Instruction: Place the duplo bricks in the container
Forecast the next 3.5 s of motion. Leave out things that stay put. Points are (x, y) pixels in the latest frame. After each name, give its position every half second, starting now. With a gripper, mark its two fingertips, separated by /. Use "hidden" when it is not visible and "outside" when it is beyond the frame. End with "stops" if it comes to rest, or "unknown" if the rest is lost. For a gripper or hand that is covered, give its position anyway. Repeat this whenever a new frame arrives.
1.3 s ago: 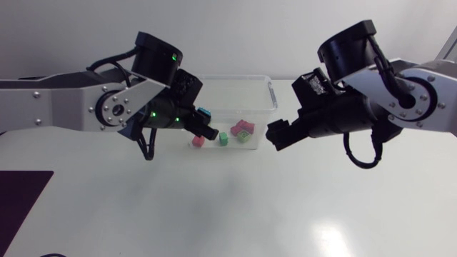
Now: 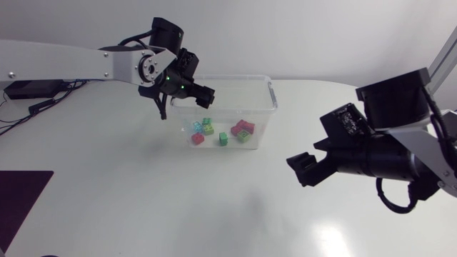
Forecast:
robot's left gripper: (188, 93)/(211, 104) (168, 87)/(195, 99) (131, 89)/(164, 104) (99, 103)/(137, 118) (69, 106)/(114, 121) (54, 117)/(101, 130) (50, 126)/(98, 140) (53, 144)/(98, 152)
robot's right gripper: (286, 163)/(315, 148) (299, 150)/(332, 133) (335, 132)/(377, 117) (383, 118)/(436, 107) (413, 119)/outside (424, 129)/outside (438, 136)/outside (392, 145)/(444, 142)

